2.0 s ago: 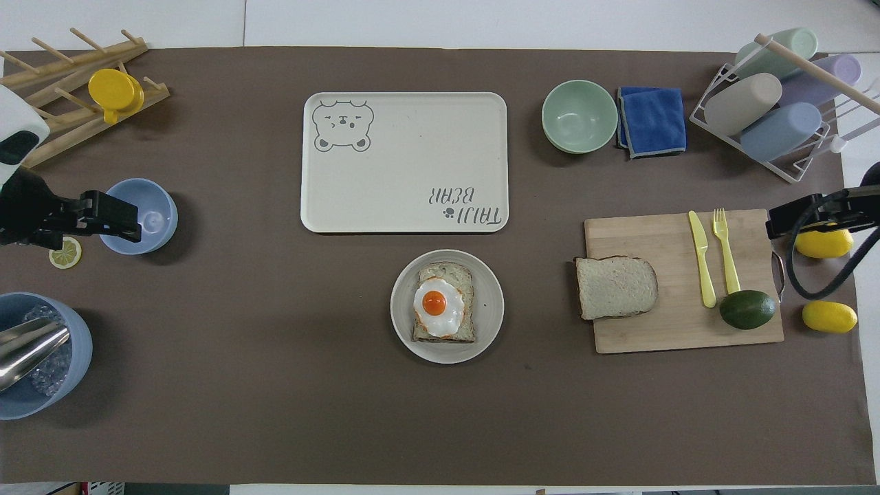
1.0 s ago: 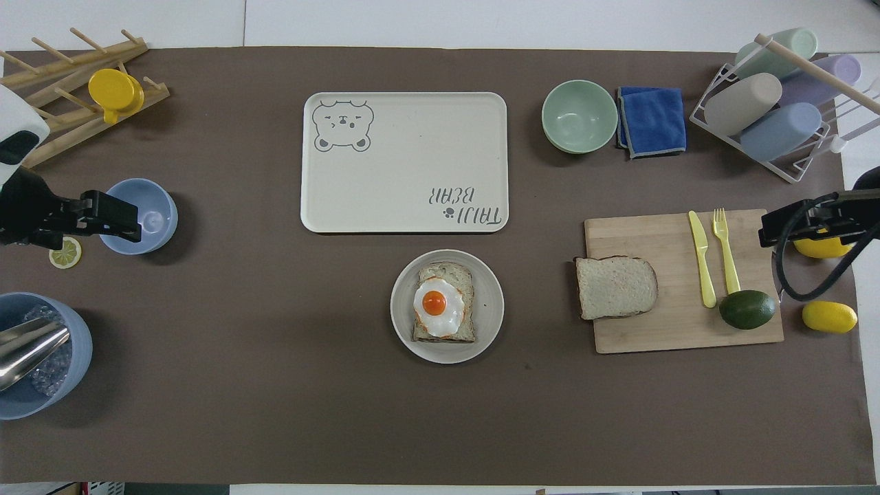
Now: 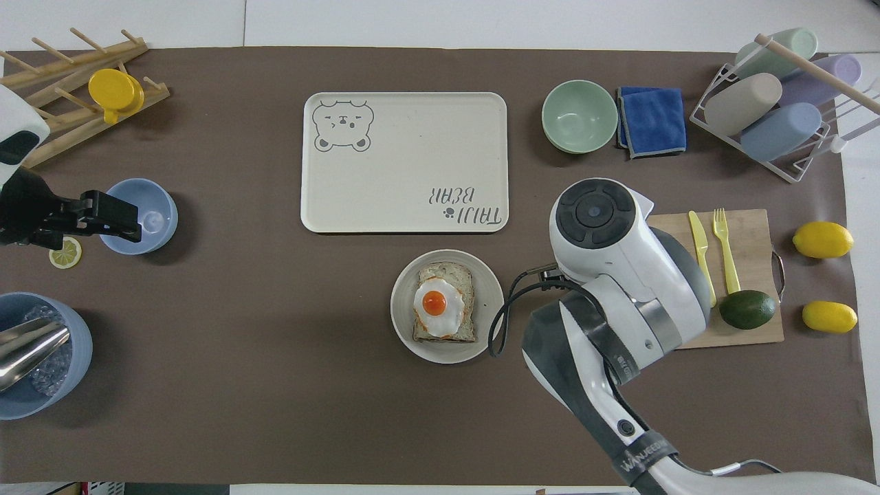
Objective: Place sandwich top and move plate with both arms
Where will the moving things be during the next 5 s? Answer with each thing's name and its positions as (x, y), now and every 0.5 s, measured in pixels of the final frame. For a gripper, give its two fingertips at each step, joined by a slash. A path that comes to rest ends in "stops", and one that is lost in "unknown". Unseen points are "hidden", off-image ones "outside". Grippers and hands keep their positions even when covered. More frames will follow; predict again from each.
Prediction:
plain bread slice: hidden (616, 286) (616, 286) (619, 286) (592, 285) (495, 273) (446, 306) stops
robot's left gripper: (132, 232)/(57, 240) (132, 232)/(57, 240) (132, 232)/(57, 240) (132, 232)/(57, 240) (132, 232)/(57, 240) (132, 232)/(57, 240) (132, 232)/(57, 240) (132, 232)/(57, 240) (132, 232)/(57, 240) (135, 230)/(60, 238) (174, 236)/(106, 242)
robot's right gripper: (618, 269)/(563, 281) (614, 286)/(566, 301) (618, 286)/(570, 302) (616, 292)/(577, 302) (596, 300)/(585, 302) (511, 282)/(506, 283) (438, 325)/(433, 328) (441, 320)/(437, 323) (440, 320)/(435, 323) (438, 311)/(401, 331) (570, 243)/(508, 244)

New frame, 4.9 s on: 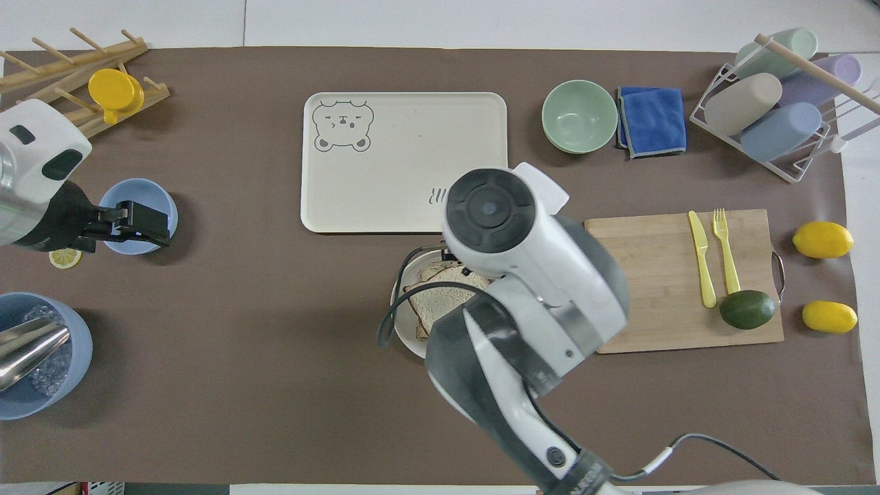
plain bread slice: (450, 302) (450, 302) (450, 302) (450, 302) (450, 302) (450, 302) (456, 312) (442, 279) (424, 189) (418, 152) (417, 153)
round white plate: (447, 307) (447, 307) (447, 307) (447, 307) (447, 307) (447, 307) (446, 314) (431, 283) (415, 196) (410, 161) (407, 161)
bread slice with fried egg: (444, 304) (444, 304) (444, 304) (444, 304) (444, 304) (444, 304) (446, 311) (431, 281) (415, 194) (410, 158) (409, 159)
robot's left gripper: (161, 236)/(91, 243) (276, 257)/(216, 264) (363, 299)/(312, 304) (401, 320)/(355, 323) (407, 323)/(374, 326) (403, 324)/(386, 325) (398, 320)/(395, 321) (378, 293)/(376, 293) (355, 205)/(353, 206) (360, 168)/(358, 169) (358, 170)/(356, 171)
robot's right gripper: (532, 251)/(473, 255) (711, 240)/(638, 237) (782, 228)/(706, 230) (806, 232)/(729, 232) (822, 230)/(746, 232) (837, 236)/(760, 236) (862, 241)/(784, 243) stops

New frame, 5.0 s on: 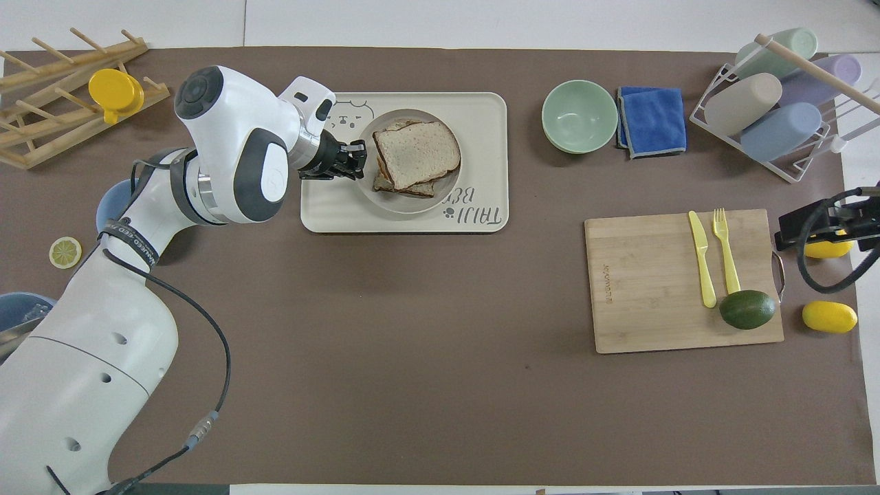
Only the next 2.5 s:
robot's left gripper: (359, 170)/(355, 171) (302, 127)/(262, 143) (162, 133)/(99, 152) (140, 225)/(68, 240) (142, 242)/(69, 253) (143, 239)/(71, 249)

